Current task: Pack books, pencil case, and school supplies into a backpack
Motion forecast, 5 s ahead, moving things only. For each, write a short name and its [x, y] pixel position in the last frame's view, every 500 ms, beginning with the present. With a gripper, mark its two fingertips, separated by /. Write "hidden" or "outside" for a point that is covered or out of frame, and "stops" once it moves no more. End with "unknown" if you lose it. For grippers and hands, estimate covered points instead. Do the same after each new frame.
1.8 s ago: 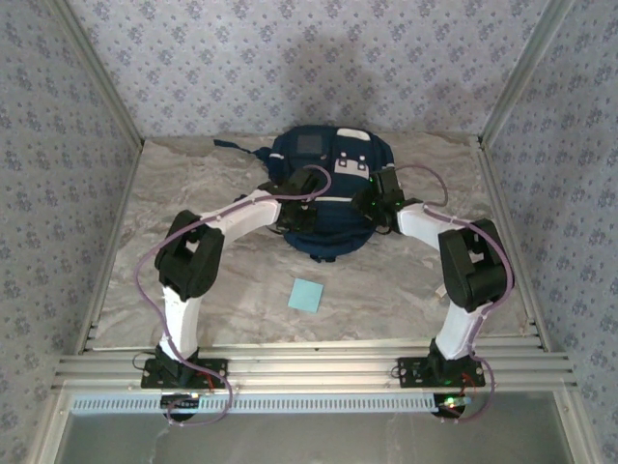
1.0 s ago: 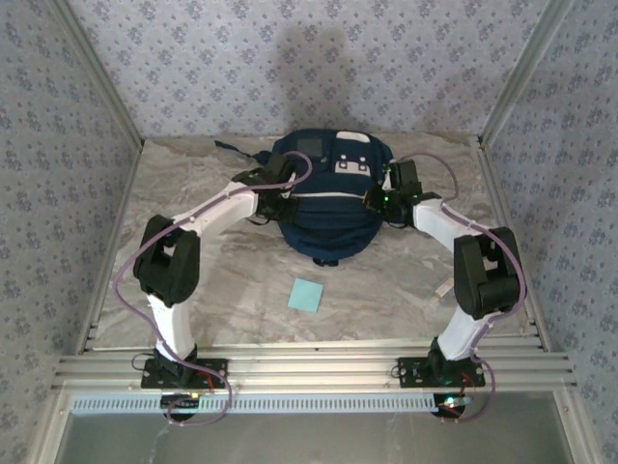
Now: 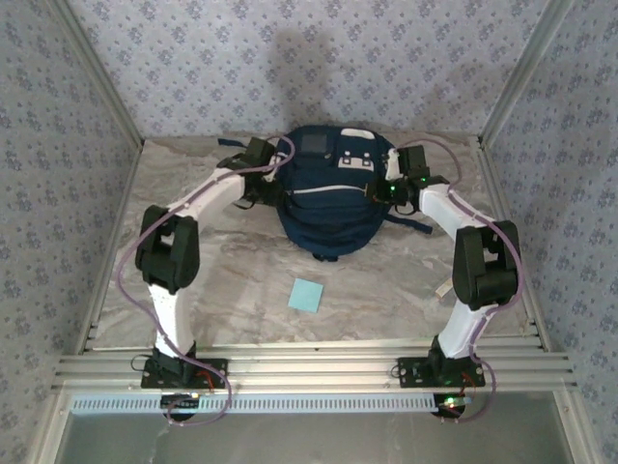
left gripper: [283, 202]/[284, 197] [282, 220]/[282, 206] [284, 249]/[284, 233] [287, 286]/[287, 272] [292, 297]/[292, 283] [295, 301]/[295, 286] [295, 301]/[295, 286] [297, 298]/[297, 284] [298, 293]/[297, 280] [296, 292]/[295, 278] [294, 291]/[293, 277]
right gripper: [366, 196]/[367, 188] [356, 205]/[357, 191] [338, 237]/[338, 221] [315, 286]/[315, 271] [310, 298]/[311, 284] [310, 298]/[311, 284] [312, 297]/[313, 283] [315, 295]/[316, 282] [313, 291]/[313, 279] [309, 291]/[309, 279] [307, 290]/[307, 278]

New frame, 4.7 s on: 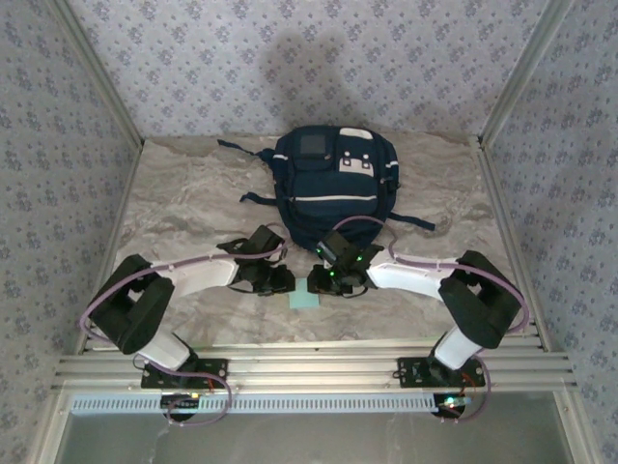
light blue sticky note pad: [304, 293] [302, 292] [301, 292] [299, 291] [296, 292] [294, 292] [292, 292] [291, 293] [285, 294] [294, 294] [296, 294]
right gripper: [308, 291]/[308, 278] [306, 290]/[306, 277] [304, 288]/[305, 276] [301, 287]/[302, 275] [296, 286]/[297, 274] [292, 285]/[293, 272] [290, 282]/[291, 269] stops

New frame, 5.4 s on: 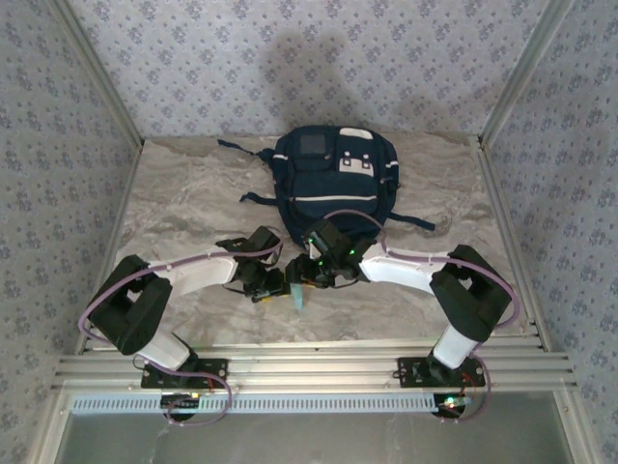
navy blue backpack: [334, 190] [334, 190] [334, 190] [334, 190] [334, 190] [334, 190] [334, 190] [334, 189] [333, 187] [335, 193] [340, 203]
light blue sticky note pad: [296, 294] [297, 294] [293, 295] [293, 296] [344, 254] [387, 221] [402, 219] [411, 217] [411, 216] [402, 214] [381, 208]
left gripper: [288, 293]/[285, 277] [291, 291]/[288, 276] [293, 287]/[290, 274] [280, 265]/[275, 251] [298, 237]/[299, 221] [316, 217]/[322, 200] [333, 227]/[343, 215] [342, 230]/[353, 222] [336, 222]/[348, 215] [344, 204]/[348, 200] [354, 196]/[357, 192]
right gripper: [287, 281]/[288, 269] [289, 281]/[289, 272] [294, 283]/[294, 277] [299, 285]/[299, 279] [354, 247]/[356, 242] [401, 217]/[404, 213] [416, 217]/[419, 213] [425, 216]/[428, 212] [425, 216]/[428, 212] [416, 213]/[419, 209] [394, 209]/[397, 205]

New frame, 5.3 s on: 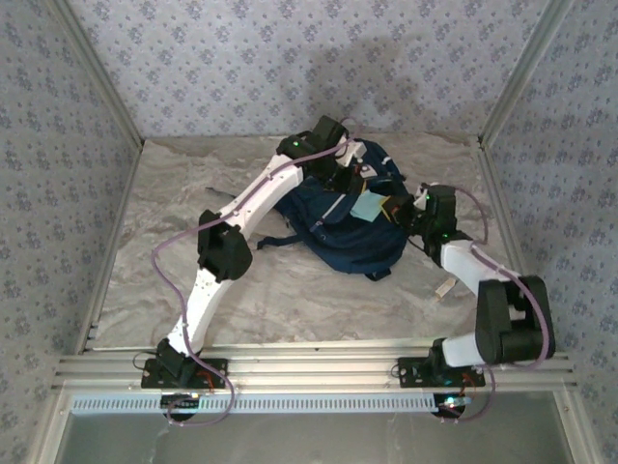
light blue sticky note pad: [369, 206] [356, 202] [358, 205] [359, 206] [359, 206] [359, 207] [359, 207] [359, 207] [359, 207] [354, 203] [351, 201]
small white eraser: [445, 287] [445, 287] [445, 287] [445, 287] [445, 287] [445, 287] [445, 287] [401, 246] [367, 215] [361, 209] [357, 205]
left gripper: [360, 192]/[363, 188] [360, 188]/[363, 185] [365, 186]/[367, 182] [366, 187]/[367, 184] [366, 190]/[368, 186] [367, 192]/[369, 188] [367, 193]/[369, 189] [367, 192]/[369, 188] [366, 192]/[368, 188] [362, 187]/[364, 183] [364, 183]/[366, 176]
right gripper: [380, 207]/[383, 203] [361, 202]/[365, 196] [386, 192]/[395, 181] [411, 231]/[422, 218] [424, 261]/[443, 260] [418, 279]/[456, 310] [433, 283]/[448, 296] [392, 235]/[403, 246] [362, 204]/[372, 215] [360, 197]/[371, 194] [362, 198]/[372, 185]

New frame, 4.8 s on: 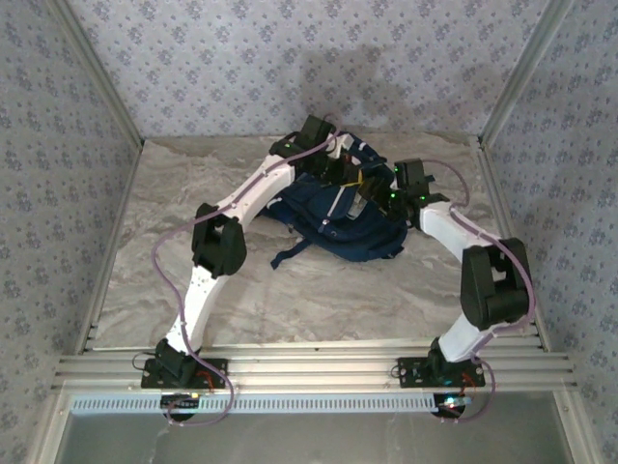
left gripper: [360, 184]/[362, 180] [370, 183]/[371, 171] [352, 184]/[352, 170] [312, 193]/[309, 179] [308, 199]/[305, 186] [304, 204]/[301, 193] [301, 207]/[298, 197] [302, 201]/[300, 193] [303, 197]/[301, 191] [301, 197]/[299, 191] [296, 195]/[292, 186]
right gripper: [358, 193]/[370, 182] [367, 204]/[375, 189] [350, 218]/[355, 205] [316, 229]/[318, 217] [314, 229]/[316, 219] [312, 230]/[314, 221] [313, 231]/[315, 225] [323, 235]/[325, 231] [336, 239]/[339, 236] [348, 236]/[350, 233] [322, 232]/[324, 227]

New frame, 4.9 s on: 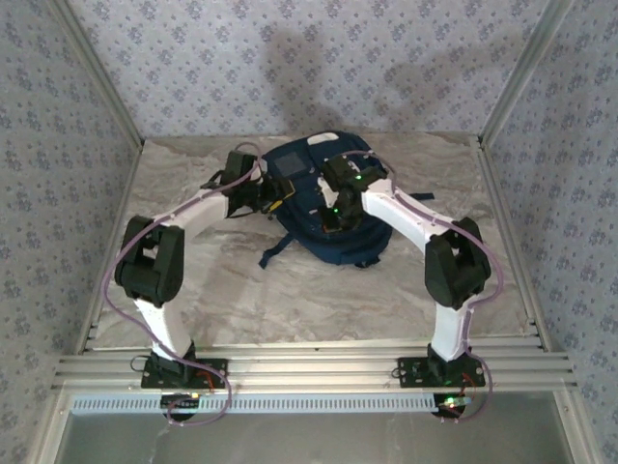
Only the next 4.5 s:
navy blue backpack: [328, 197] [323, 199] [320, 199] [320, 198] [320, 198] [320, 197] [318, 198] [316, 200] [314, 202] [308, 205]
left gripper: [295, 192]/[291, 184] [303, 204]/[300, 195] [304, 213]/[301, 206] [302, 216]/[299, 211] [301, 215]/[298, 210] [300, 214]/[298, 210] [297, 213]/[295, 209] [293, 213]/[291, 209] [287, 209]/[285, 204] [274, 188]/[270, 183]
right gripper: [324, 231]/[326, 227] [313, 234]/[313, 226] [313, 240]/[310, 229] [315, 244]/[311, 234] [312, 245]/[310, 238] [310, 247]/[309, 242] [332, 241]/[331, 237] [359, 233]/[358, 229] [364, 230]/[362, 225] [318, 248]/[315, 239]

